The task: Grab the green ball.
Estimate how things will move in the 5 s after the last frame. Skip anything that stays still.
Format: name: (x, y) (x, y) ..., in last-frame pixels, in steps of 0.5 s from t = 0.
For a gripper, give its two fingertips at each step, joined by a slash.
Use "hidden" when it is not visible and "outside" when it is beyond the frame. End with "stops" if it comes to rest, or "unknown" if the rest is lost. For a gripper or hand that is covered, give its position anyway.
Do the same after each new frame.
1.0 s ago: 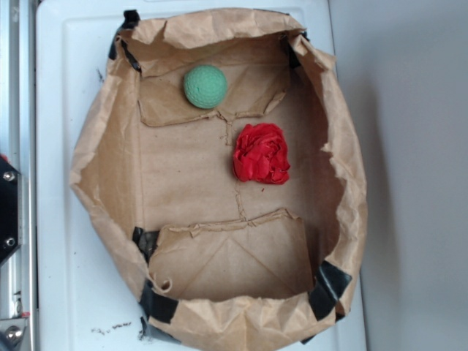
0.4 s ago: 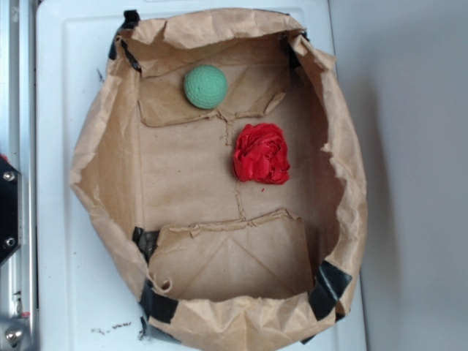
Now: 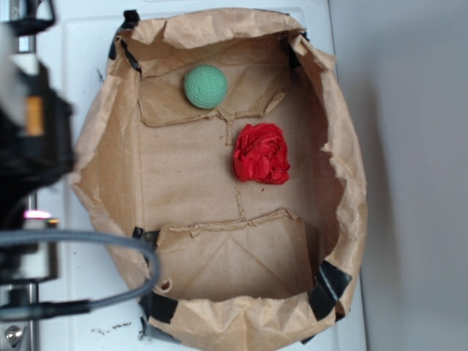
robot's right gripper: (28, 130)/(32, 250) (134, 117)/(160, 224) (173, 125)/(253, 191) (161, 104)/(255, 129) (162, 103)/(256, 127) (179, 108)/(260, 124) (192, 109)/(266, 123) (180, 87)/(251, 97) (176, 77)/(246, 82) (188, 92)/(256, 97) (169, 98)/(237, 105)

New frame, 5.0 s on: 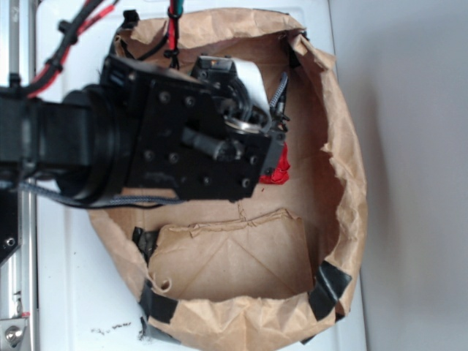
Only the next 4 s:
green dimpled ball: hidden hidden hidden (205, 86) (205, 86) hidden hidden hidden (224, 112)
red crumpled paper: (261, 154) (261, 154) (261, 154) (261, 154) (261, 154) (261, 154) (261, 154) (262, 165) (264, 183)
robot's right gripper: (169, 98)/(237, 105) (164, 101)/(233, 111) (164, 101)/(232, 111) (172, 99)/(240, 107) (185, 93)/(251, 102) (183, 84)/(246, 90) (176, 85)/(235, 91) (184, 85)/(223, 90) (204, 108)/(238, 116)

